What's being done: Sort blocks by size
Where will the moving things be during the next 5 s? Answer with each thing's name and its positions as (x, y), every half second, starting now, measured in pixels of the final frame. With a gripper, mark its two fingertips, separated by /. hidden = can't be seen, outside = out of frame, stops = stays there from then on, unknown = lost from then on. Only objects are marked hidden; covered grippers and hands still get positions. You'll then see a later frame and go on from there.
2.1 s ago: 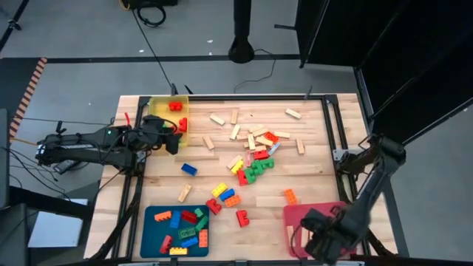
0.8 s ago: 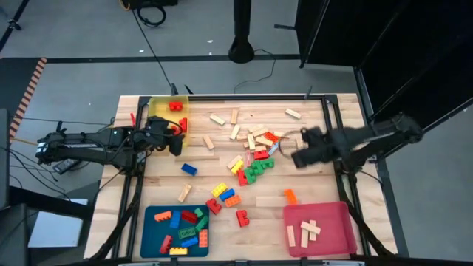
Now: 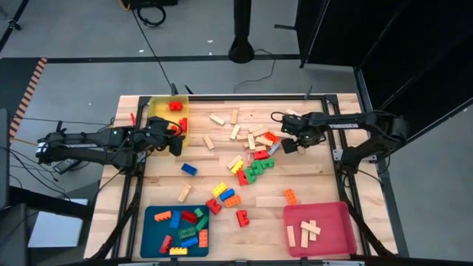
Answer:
wooden block: (300, 146) (300, 146) hidden hidden (303, 211) hidden hidden (328, 233) stops
robot's right gripper: (294, 149)/(306, 146) (295, 151)/(300, 150) (296, 151)/(301, 149) (296, 171)/(301, 169) (306, 221)/(308, 217) (328, 233)/(331, 228) (330, 242)/(335, 234) (315, 235)/(324, 225) (282, 159)/(290, 153) (289, 142)/(291, 132) (286, 144)/(287, 133)

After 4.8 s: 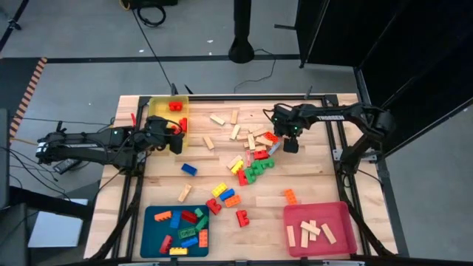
wooden block: hidden hidden (276, 131) hidden hidden hidden hidden (328, 219) stops
robot's right gripper: (287, 143)/(289, 133) (286, 144)/(287, 140) (285, 136)/(287, 131) (305, 176)/(308, 171) (335, 216)/(339, 210) (337, 226)/(340, 220) (331, 232)/(334, 227) (327, 244)/(337, 231) (279, 146)/(289, 138) (293, 114)/(301, 104) (295, 123)/(301, 114)

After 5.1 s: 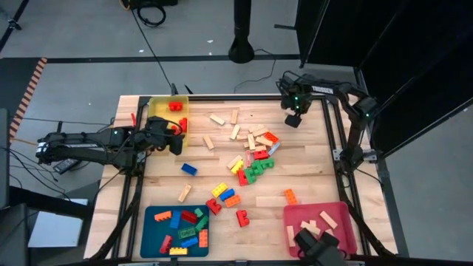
wooden block: (293, 114) (293, 114) (292, 114) (292, 115) (292, 114) (290, 113) hidden (290, 112) (290, 112) (290, 112) (281, 108)
robot's right gripper: (295, 125)/(301, 115) (299, 118)/(300, 117) (284, 107)/(285, 104) (285, 114)/(290, 103) (294, 123)/(298, 114) (297, 117)/(297, 117) (291, 114)/(291, 113) (286, 116)/(289, 107) (291, 120)/(294, 112) (296, 121)/(297, 117) (289, 115)/(291, 112)

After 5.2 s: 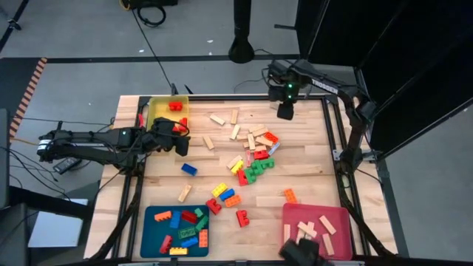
wooden block: (278, 106) (273, 122) hidden hidden hidden (299, 213) stops
wooden block: (307, 229) (307, 229) (307, 229) hidden hidden (299, 221) stops
robot's right gripper: (283, 114)/(283, 110) (282, 151)/(282, 145) (309, 219)/(311, 213) (307, 239)/(309, 234) (294, 232)/(303, 219) (283, 184)/(294, 174) (283, 189)/(293, 181) (284, 198)/(296, 190) (288, 196)/(293, 192) (263, 175)/(268, 170) (222, 158)/(224, 152)

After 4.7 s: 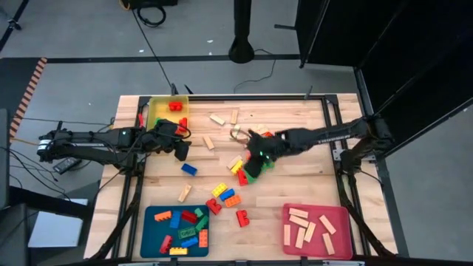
robot's right gripper: (248, 161)/(252, 156) (205, 175)/(205, 167) (182, 214)/(179, 206) (183, 223)/(177, 214) (181, 205)/(174, 188) (213, 194)/(207, 183) (223, 192)/(217, 182) (226, 194)/(221, 184) (220, 189)/(215, 179) (223, 189)/(215, 180) (226, 196)/(218, 188)

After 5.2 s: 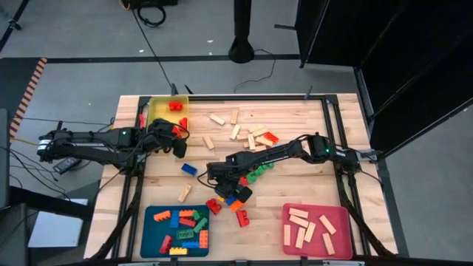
yellow toy brick: (223, 194) (220, 194) (211, 204) (200, 217) (191, 227) (188, 225) (185, 224) stops
blue toy brick: (231, 198) (232, 199) (232, 199) (233, 199) (233, 199) (233, 199) (233, 199) hidden hidden (199, 197) (194, 209)
robot's right gripper: (230, 197)/(221, 189) (226, 196)/(220, 190) (219, 190)/(214, 184) (192, 215)/(186, 208) (195, 228)/(189, 222) (195, 216)/(184, 200) (234, 196)/(226, 181) (237, 203)/(229, 191) (236, 200)/(234, 196) (222, 196)/(220, 192) (195, 216)/(192, 212)

